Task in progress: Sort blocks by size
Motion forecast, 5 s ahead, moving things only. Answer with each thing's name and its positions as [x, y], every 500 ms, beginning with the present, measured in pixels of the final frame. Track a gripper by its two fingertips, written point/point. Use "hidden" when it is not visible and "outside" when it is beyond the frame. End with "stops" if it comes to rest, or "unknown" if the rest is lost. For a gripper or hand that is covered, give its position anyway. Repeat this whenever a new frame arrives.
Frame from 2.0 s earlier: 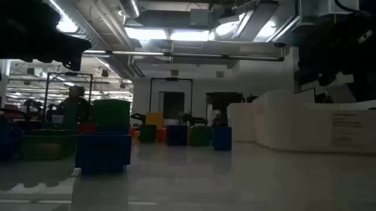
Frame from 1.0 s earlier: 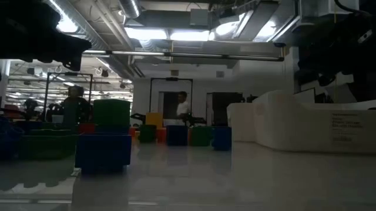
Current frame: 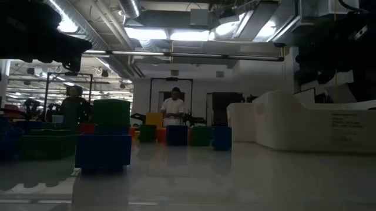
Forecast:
robot's left gripper: [89, 47]/[89, 47] [95, 43]/[95, 43] [103, 44]/[101, 42] [119, 40]/[117, 33] [148, 56]/[147, 54] [161, 83]/[159, 82] [161, 100]/[156, 100] [160, 110]/[155, 111] [157, 112]/[151, 112] [157, 115]/[151, 115] [154, 133]/[149, 134]

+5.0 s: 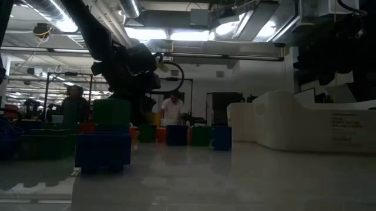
yellow block: [152, 120] [170, 103] [214, 70] [240, 72] hidden hidden hidden hidden hidden hidden hidden
robot's left gripper: [154, 133]/[149, 134] [177, 108]/[175, 108] [221, 68]/[222, 66] [250, 85]/[253, 85] [240, 65]/[244, 62] [165, 51]/[164, 41] [79, 72]/[79, 61] [80, 82]/[85, 81] [77, 82]/[83, 81] [63, 100]/[69, 102] [64, 112]/[69, 115]

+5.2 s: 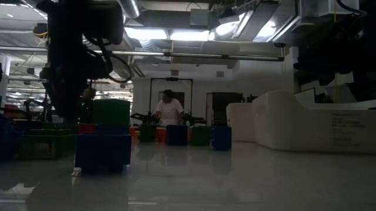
green block: [72, 113] [75, 112] [79, 112] [99, 104] [184, 67] hidden hidden hidden hidden hidden hidden
robot's left gripper: [64, 116]/[69, 119] [71, 118]/[77, 121] [71, 119]/[74, 120] [97, 104]/[100, 103] [188, 59]/[191, 54] [229, 65]/[234, 60] [235, 89]/[240, 85] [231, 73]/[239, 66] [159, 59]/[159, 47] [133, 50]/[120, 34] [129, 85]/[111, 80]

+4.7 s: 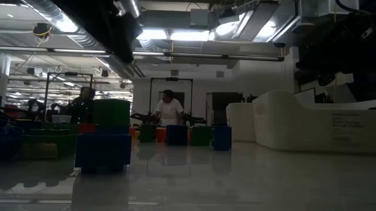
green block: [112, 112] [112, 112] [112, 112] [112, 112] [112, 112] [112, 112] [112, 112] [112, 112] [117, 113] [171, 83] [243, 65]
robot's left gripper: [129, 63]/[112, 52] [127, 94]/[108, 90] [126, 97]/[108, 95] [127, 97]/[109, 96] [127, 97]/[109, 96] [126, 98]/[108, 96] [120, 100]/[102, 99] [122, 103]/[104, 102] [127, 117]/[111, 119] [152, 105]/[145, 105] [263, 41]/[268, 35]

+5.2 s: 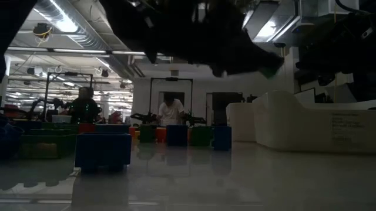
blue block: [112, 139] [112, 139] [112, 139] [112, 139] [112, 139] [179, 94] [253, 65] hidden hidden hidden hidden
robot's left gripper: [271, 67]/[277, 63] [259, 56]/[265, 49] [139, 87]/[118, 82] [123, 117]/[100, 118] [123, 140]/[98, 145] [169, 117]/[159, 119] [263, 49]/[267, 45] [285, 75]/[293, 71] [255, 54]/[261, 48] [186, 31]/[186, 19] [147, 39]/[145, 28]
robot's right gripper: [302, 57]/[297, 64] [302, 57]/[297, 64] [302, 58]/[297, 64] [302, 58]/[297, 64] [302, 57]/[297, 64] [302, 57]/[297, 64] [302, 56]/[297, 63] [302, 56]/[297, 63] [303, 37]/[297, 45] [293, 18]/[287, 25] [244, 28]/[238, 33]

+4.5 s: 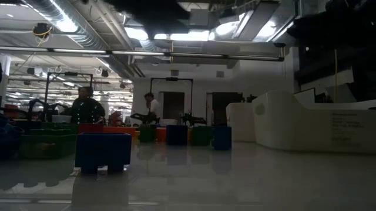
blue block: [222, 138] [222, 138] [222, 138] [222, 138] [222, 138] [222, 138] [222, 138] [221, 138] [220, 138] [220, 138] [224, 131]
robot's left gripper: [186, 31]/[186, 19] [147, 39]/[145, 28] [124, 41]/[120, 29] [120, 46]/[115, 34] [120, 46]/[115, 34] [120, 46]/[115, 34] [119, 46]/[115, 35] [118, 49]/[114, 37] [118, 50]/[113, 38] stops
robot's right gripper: [293, 18]/[287, 25] [244, 28]/[238, 33] [213, 49]/[203, 52] [225, 107]/[211, 103] [226, 116]/[212, 111] [209, 88]/[199, 87] [205, 91]/[205, 96] [203, 104]/[207, 111] [216, 129]/[220, 131] [212, 136]/[216, 138] [216, 134]/[218, 137]

